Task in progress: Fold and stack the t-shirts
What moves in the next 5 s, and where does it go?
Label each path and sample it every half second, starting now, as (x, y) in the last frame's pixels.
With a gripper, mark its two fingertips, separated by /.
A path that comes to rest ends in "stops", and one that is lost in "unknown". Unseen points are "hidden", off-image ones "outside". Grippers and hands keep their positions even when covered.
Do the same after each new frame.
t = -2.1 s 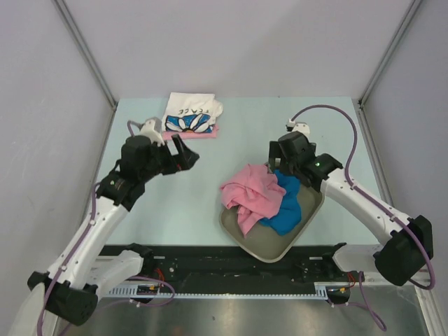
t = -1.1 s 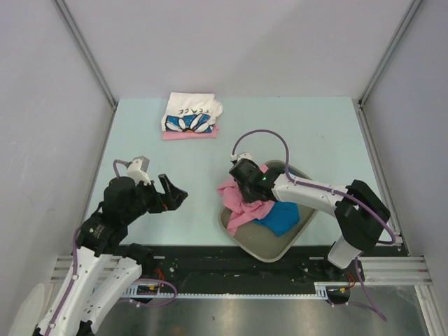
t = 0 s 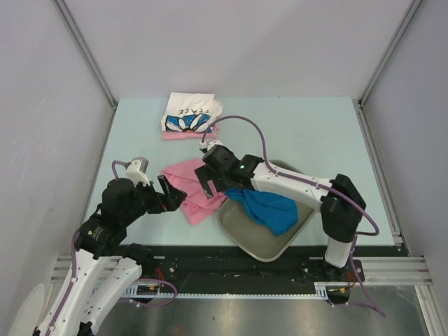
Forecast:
blue t-shirt: (267, 199) (267, 199) (267, 199) (266, 198) (269, 187) (295, 154) (295, 134) (295, 133) (296, 133) (300, 130) (311, 125)
grey-green plastic bin: (270, 211) (270, 211) (270, 211) (269, 210) (273, 199) (294, 164) (299, 143) (299, 141) (298, 142) (299, 142) (312, 136)
robot's left gripper: (164, 195)/(185, 193) (167, 195)/(188, 194) (170, 193)/(191, 192) (172, 194)/(193, 192) stops
robot's right gripper: (208, 191)/(229, 179) (285, 169)/(312, 172) (295, 206)/(319, 218) (292, 221)/(310, 232) (303, 215)/(305, 216) (323, 177)/(324, 179) (327, 146)/(339, 153) (294, 124)/(318, 130) (231, 139)/(248, 142) (215, 146)/(232, 148) (239, 152)/(259, 153)

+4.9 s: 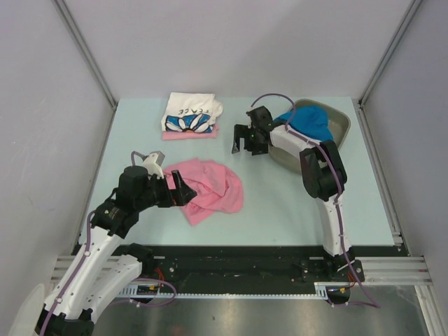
pink t-shirt: (205, 188) (205, 188) (205, 188) (205, 188) (205, 188) (205, 188) (204, 188) (207, 178) (243, 175) (259, 176) (258, 177)
blue t-shirt: (309, 125) (318, 122) (323, 119) stops
grey-green plastic bin: (309, 136) (324, 129) (333, 123) stops
robot's left gripper: (175, 193)/(195, 192) (175, 193)/(195, 192) (175, 193)/(195, 192) (168, 191)/(191, 186) (151, 188)/(168, 172) (150, 190)/(164, 172) (150, 190)/(164, 172) (152, 189)/(166, 171) (159, 182)/(173, 169) (190, 195)/(205, 187) (185, 203)/(202, 194)
robot's right gripper: (234, 152)/(253, 153) (273, 154)/(295, 155) (292, 145)/(313, 149) (224, 166)/(247, 158) (202, 201)/(220, 185) (197, 198)/(208, 185) (207, 189)/(208, 188) (209, 156)/(209, 156) (278, 107)/(278, 107) (294, 119)/(294, 119) (303, 128)/(303, 128)

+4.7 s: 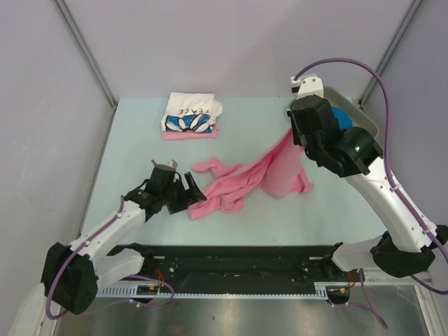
pink t-shirt: (258, 176) (258, 177) (258, 177) (254, 170) (240, 152) (238, 171) (245, 197) (230, 141) (233, 121) (236, 171) (235, 193)
robot's left gripper: (188, 206)/(205, 198) (187, 204)/(205, 197) (183, 217)/(200, 210) (192, 212)/(192, 212) (172, 114)/(172, 114) (68, 132)/(68, 132) (116, 98)/(116, 98) (155, 47)/(155, 47) (143, 65)/(143, 65) (164, 182)/(166, 182) (167, 150)/(184, 146)
robot's right gripper: (303, 124)/(303, 124) (306, 130)/(306, 130) (305, 129)/(305, 129) (303, 132)/(303, 132) (308, 108)/(308, 108) (389, 115)/(389, 115) (363, 94)/(363, 94) (313, 64)/(313, 64) (326, 92)/(326, 92) (305, 162)/(311, 160) (279, 146)/(304, 144)

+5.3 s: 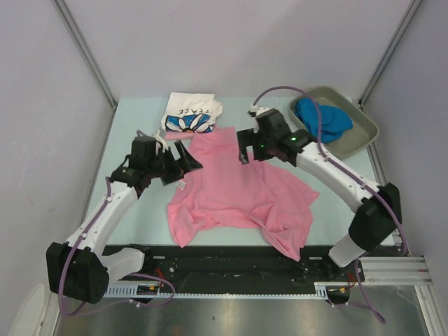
pink t-shirt: (236, 194) (236, 194) (236, 194) (237, 195) (238, 201) (234, 208) (234, 207) (234, 207) (234, 207) (244, 202) (258, 199)
robot's left gripper: (184, 175)/(201, 165) (194, 195)/(211, 186) (200, 207)/(219, 200) (200, 221)/(219, 216) (186, 206)/(206, 199) (166, 191)/(188, 183) (165, 190)/(187, 181) (169, 186)/(191, 178) (171, 188)/(193, 179) (185, 187)/(206, 180) (280, 208)/(301, 212)
robot's right gripper: (242, 158)/(265, 152) (213, 144)/(234, 138) (221, 176)/(240, 168) (222, 179)/(241, 170) (202, 211)/(221, 199) (201, 195)/(221, 184) (190, 156)/(207, 147) (201, 153)/(217, 145) (207, 152)/(207, 152) (286, 125)/(286, 125) (326, 138)/(326, 138)

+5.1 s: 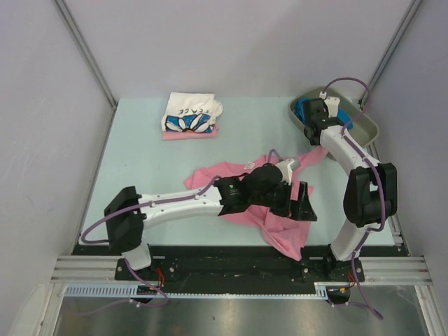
pink t-shirt: (262, 198) (262, 198) (262, 198) (262, 198) (259, 198) (248, 200) (237, 188) (233, 142) (233, 159) (234, 175) (234, 181)
robot's left gripper: (295, 211)/(316, 216) (320, 200)/(343, 204) (291, 194)/(311, 197) (291, 193)/(306, 197) (293, 198)/(293, 198) (237, 239)/(237, 239) (187, 170)/(187, 170) (172, 92)/(172, 92) (170, 162)/(176, 162) (173, 195)/(195, 197) (152, 228)/(177, 223)
robot's right gripper: (327, 141)/(327, 141) (331, 143)/(331, 143) (327, 145)/(327, 145) (326, 145)/(326, 145) (325, 145)/(325, 145) (329, 145)/(329, 145) (328, 134)/(328, 134) (341, 71)/(341, 71) (314, 138)/(317, 139) (280, 162)/(308, 162) (250, 182)/(273, 175)

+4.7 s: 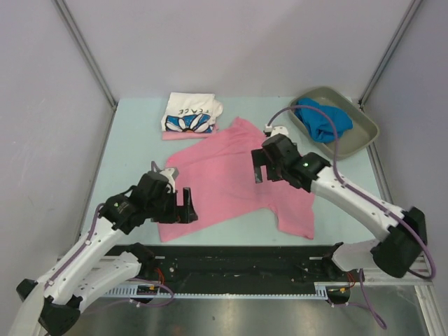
robot's left gripper: (173, 216)/(196, 216) (149, 233)/(175, 229) (162, 235)/(186, 226) (163, 239)/(182, 225) (159, 240)/(178, 226) (163, 238)/(171, 233) (169, 223)/(169, 223) (171, 208)/(171, 208) (169, 204)/(169, 204) (164, 202)/(164, 202) (164, 203)/(164, 203)
robot's right gripper: (259, 174)/(284, 169) (250, 184)/(274, 176) (252, 188)/(275, 180) (248, 195)/(271, 187) (249, 196)/(271, 188) (250, 196)/(271, 188) (277, 195)/(299, 198) (291, 216)/(311, 226) (299, 224)/(317, 238) (302, 232)/(316, 243) (309, 232)/(309, 232)

